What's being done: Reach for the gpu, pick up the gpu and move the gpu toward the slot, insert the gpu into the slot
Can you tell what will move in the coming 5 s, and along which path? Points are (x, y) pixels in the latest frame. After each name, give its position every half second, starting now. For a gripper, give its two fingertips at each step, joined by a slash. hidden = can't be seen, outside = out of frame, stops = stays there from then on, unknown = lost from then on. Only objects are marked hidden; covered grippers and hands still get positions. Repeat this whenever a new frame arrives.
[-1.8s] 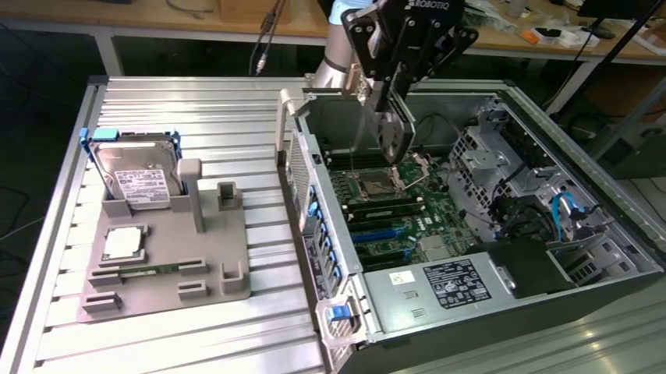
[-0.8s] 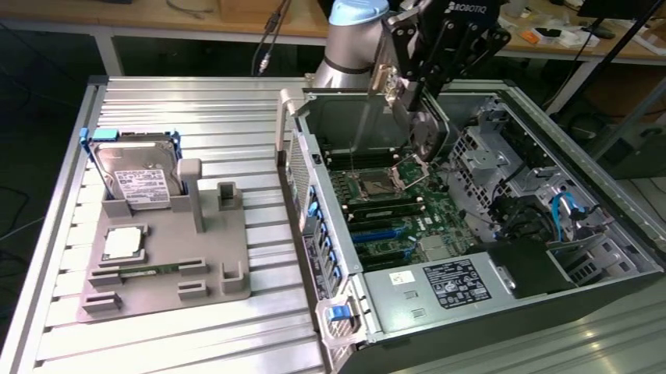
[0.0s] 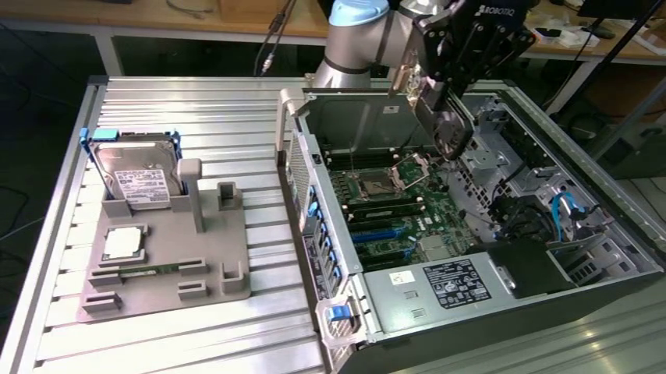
graphics card: (439, 112) (449, 112) (454, 112) (455, 112) (455, 112) (455, 112) (454, 111) (452, 110) (450, 108) (447, 107) (444, 105)
gripper: (447, 105)/(435, 105) (459, 105)/(447, 105) (463, 105)/(451, 105) stops

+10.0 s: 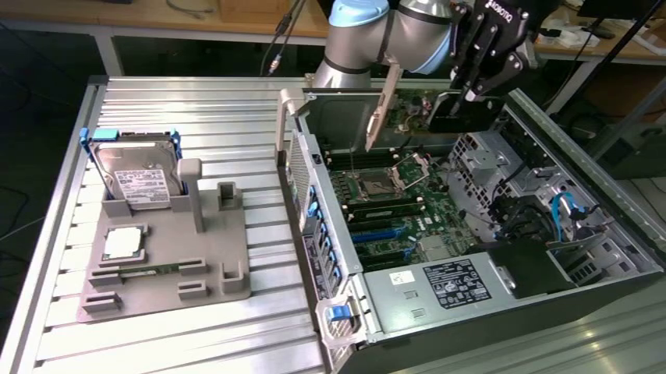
graphics card: (436, 109) (439, 110) (443, 110) (446, 111) (456, 111) (466, 110) stops
gripper: (452, 103)/(458, 111) (451, 103)/(459, 112) (452, 103)/(459, 112) (459, 103)/(467, 112) (474, 103)/(482, 111) (486, 102)/(494, 111) stops

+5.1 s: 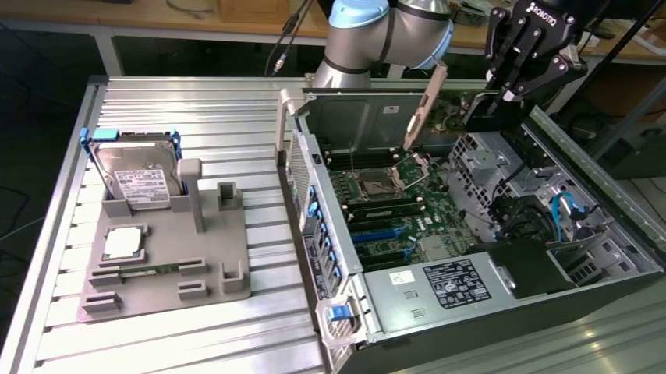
graphics card: (468, 109) (469, 109) (469, 110) (469, 110) (469, 110) (469, 110) (469, 110) (468, 112) (463, 116) (459, 120) (455, 125)
gripper: (487, 102)/(494, 111) (486, 102)/(494, 111) (486, 102)/(494, 111) (486, 102)/(494, 111) (486, 102)/(494, 111) (486, 102)/(494, 111) (486, 102)/(494, 111) (486, 102)/(494, 111) (485, 104)/(493, 112) (482, 110)/(489, 118) (474, 115)/(481, 124)

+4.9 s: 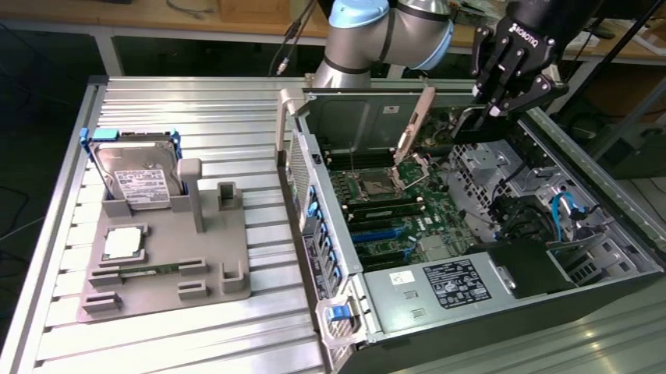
graphics card: (456, 124) (451, 128) (444, 136) (438, 144) (434, 151) (430, 157) (425, 163) (421, 167) (419, 168) stops
gripper: (476, 114)/(483, 123) (467, 120)/(474, 129) (459, 128)/(466, 137) (454, 136)/(461, 145) (451, 143)/(457, 152) (446, 150)/(452, 159) (441, 155)/(447, 164) (437, 159)/(443, 168) stops

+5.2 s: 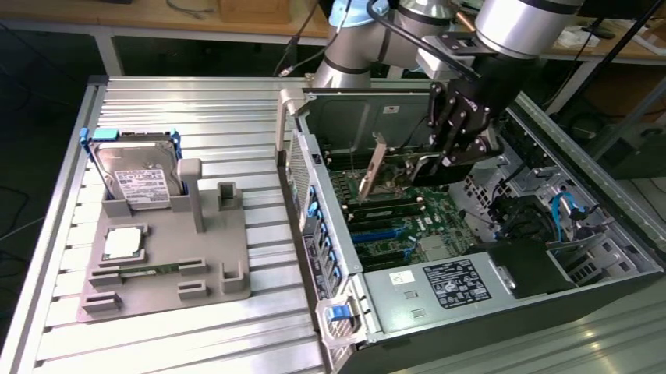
graphics card: (414, 170) (410, 176) (407, 181) (403, 186) (398, 192) (394, 196) (393, 197) stops
gripper: (431, 161)/(437, 170) (428, 169)/(433, 178) (425, 175)/(430, 184) (419, 180)/(425, 189) (413, 186)/(418, 196) (411, 189)/(416, 198) (411, 189)/(416, 198) stops

